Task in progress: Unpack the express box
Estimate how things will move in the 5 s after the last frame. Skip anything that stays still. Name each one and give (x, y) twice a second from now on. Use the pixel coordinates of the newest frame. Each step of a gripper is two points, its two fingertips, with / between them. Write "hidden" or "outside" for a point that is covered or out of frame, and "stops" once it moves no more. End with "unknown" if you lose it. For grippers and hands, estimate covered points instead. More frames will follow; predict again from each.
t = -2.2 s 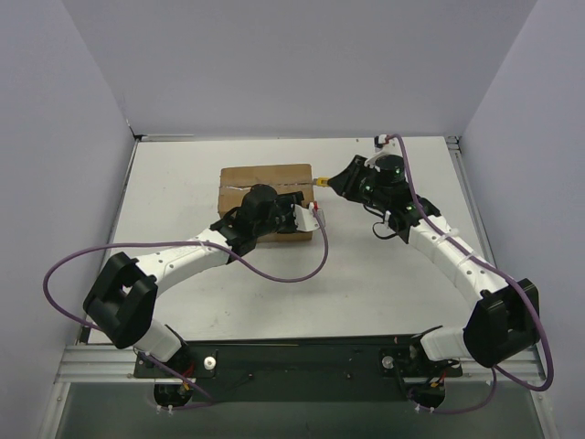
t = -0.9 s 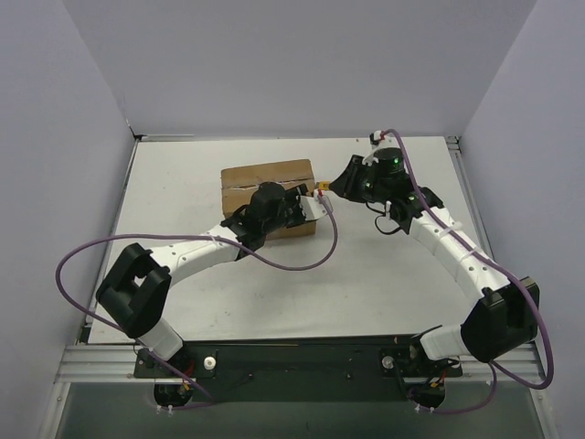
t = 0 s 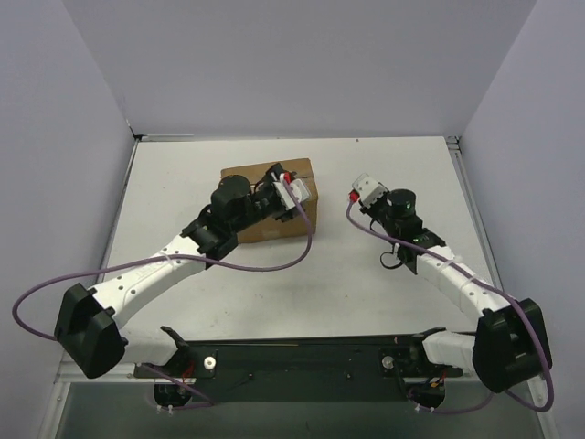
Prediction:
brown cardboard box: (270, 200) (270, 200) (270, 200) (270, 200) (270, 200) (273, 206) (282, 222) (284, 224) (284, 224) (284, 224) (279, 222)
robot's left gripper: (294, 173)/(308, 196) (236, 183)/(256, 199) (227, 187)/(247, 202) (230, 157)/(250, 172) (228, 123)/(247, 135) (224, 141)/(231, 146) (255, 205)/(260, 210) (233, 168)/(258, 181) (253, 179)/(280, 190) (267, 189)/(293, 206) (253, 184)/(280, 203)
robot's right gripper: (378, 198)/(380, 196) (406, 213)/(408, 210) (403, 252)/(414, 233) (380, 246)/(400, 230) (349, 214)/(350, 214) (312, 228)/(313, 227) (320, 219)/(320, 219) (312, 190)/(325, 186) (299, 201)/(317, 198) stops

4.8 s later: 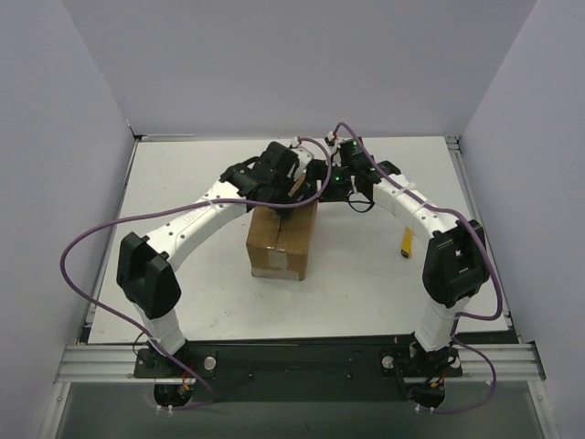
brown cardboard box: (282, 225) (271, 214) (270, 212) (271, 213) (272, 213) (272, 213) (275, 215) (280, 205) (284, 202) (287, 201) (288, 198)
long silver carton: hidden (265, 207) (265, 207) (265, 207) (267, 207) (267, 207) (270, 210) (274, 204) (277, 199) stops
robot's left gripper: (258, 187)/(284, 206) (208, 156)/(240, 168) (214, 162)/(243, 176) (234, 182)/(237, 183) (242, 164)/(261, 168) (240, 165)/(260, 175) (235, 174)/(235, 174) (249, 170)/(249, 170) (248, 165)/(248, 165) (244, 170)/(244, 170) (243, 172)/(243, 172)
robot's right gripper: (300, 200)/(317, 201) (299, 199)/(316, 200) (300, 200)/(316, 200) (303, 201)/(319, 199) (304, 201)/(321, 199) (304, 201)/(321, 199) (309, 189)/(327, 185) (291, 161)/(300, 155) (274, 176)/(274, 176) (290, 179)/(290, 179) (326, 147)/(326, 147)

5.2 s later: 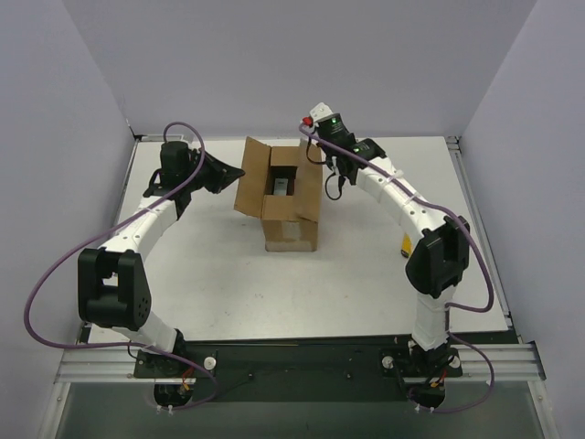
brown cardboard box: (289, 197) (289, 197) (289, 197) (293, 195) (293, 195) (293, 195) (294, 196) (306, 211) (317, 222) (325, 224) (330, 227)
long silver carton: (280, 196) (280, 196) (280, 196) (283, 193) (283, 193) (283, 193) (284, 194) (298, 208) (309, 216) (315, 218) (319, 222)
long red carton: hidden hidden hidden hidden (304, 197) (304, 197) (305, 198) (318, 215) (329, 225) (335, 226) (339, 231)
robot's left gripper: (243, 172)/(243, 172) (242, 171)/(242, 171) (244, 169)/(244, 169) (247, 170)/(247, 170) (248, 169)/(248, 169) (249, 169)/(249, 169) (250, 168)/(250, 168) (273, 173)/(273, 173) (277, 181)/(277, 181) (285, 187)/(285, 187) (286, 191)/(286, 191)
robot's right gripper: (348, 154)/(348, 154) (324, 149)/(325, 148) (273, 178)/(273, 177) (303, 172)/(303, 172) (318, 185)/(331, 178) (321, 191)/(327, 189) (316, 191)/(333, 186) (321, 173)/(321, 173) (316, 205)/(316, 205) (334, 172)/(334, 172) (349, 170)/(358, 160)

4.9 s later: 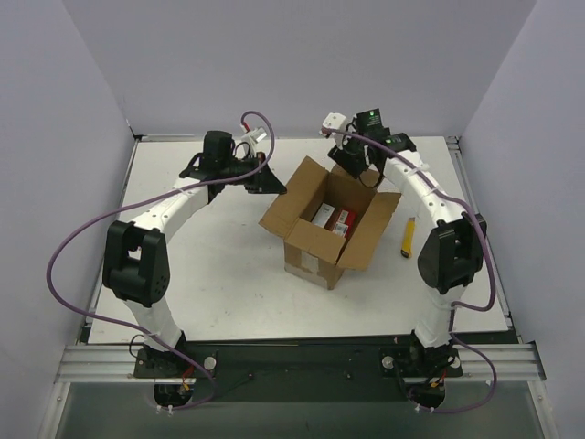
brown cardboard box: (330, 226) (328, 231) (328, 231) (327, 231) (325, 230) (323, 225) (322, 220) (320, 216) stops
robot's left gripper: (287, 191)/(287, 191) (286, 195)/(286, 195) (286, 195)/(286, 195) (286, 194)/(286, 194) (286, 187)/(286, 187) (285, 178)/(285, 178) stops
robot's right gripper: (348, 168)/(356, 157) (350, 179)/(359, 171) (344, 191)/(354, 179) (348, 197)/(353, 191) (325, 211)/(327, 206) (307, 208)/(309, 206) (312, 202)/(315, 200) (313, 220)/(315, 218) (292, 233)/(300, 227) (283, 261)/(292, 248) (286, 225)/(298, 207)

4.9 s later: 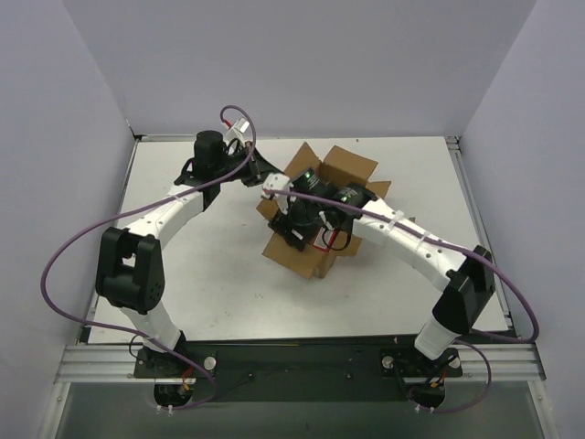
brown cardboard box: (322, 212) (319, 216) (315, 218) (318, 211) (310, 207) (313, 188) (319, 178) (326, 180) (330, 197) (334, 206) (352, 202)
long silver carton: hidden (306, 218) (305, 222) (305, 218) (304, 214) (303, 189) (302, 174) (310, 178) (311, 197) (319, 207) (333, 201)
long red carton: (329, 226) (328, 225) (328, 227) (327, 221) (321, 218) (319, 199) (326, 188) (333, 192) (325, 210) (324, 217) hidden
robot's left gripper: (284, 174)/(284, 174) (282, 174)/(282, 174) (273, 185)/(273, 185) (268, 189)/(268, 189) (257, 189)/(257, 189) (254, 180)/(254, 180) (264, 171)/(264, 171) (273, 157)/(273, 157) (269, 157)/(271, 156) (267, 173)/(275, 171) (281, 185)/(294, 184)
robot's right gripper: (289, 242)/(300, 224) (307, 192)/(323, 185) (304, 214)/(322, 213) (302, 216)/(310, 216) (304, 212)/(306, 211) (298, 186)/(300, 185) (297, 160)/(299, 159) (304, 172)/(307, 171) (310, 188)/(312, 188) (316, 199)/(318, 198) (333, 192)/(334, 192)

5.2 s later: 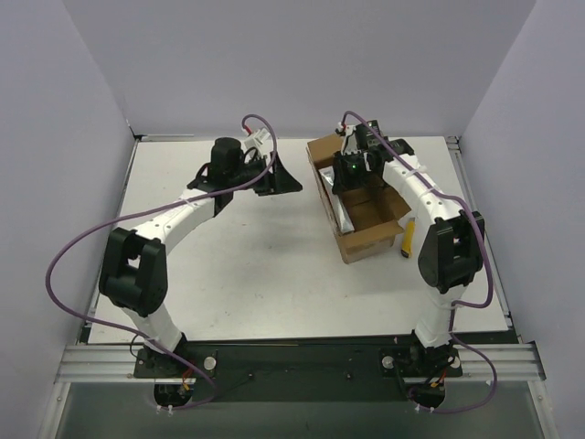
long silver carton: (337, 199) hidden hidden (330, 203) (332, 203) (332, 204) (335, 192) (344, 150) (413, 137) (448, 174) (449, 198)
robot's left gripper: (289, 188)/(302, 186) (299, 183)/(311, 181) (300, 174)/(314, 174) (296, 180)/(312, 178) (303, 186)/(303, 186) stops
robot's right gripper: (333, 192)/(333, 192) (337, 186)/(337, 186) (333, 183)/(343, 180) (324, 203)/(335, 198) (333, 202)/(347, 198) (326, 204)/(332, 204) (332, 196)/(333, 196) (346, 148)/(346, 148) (416, 119)/(416, 119) (452, 175)/(452, 175) (438, 195)/(441, 194)

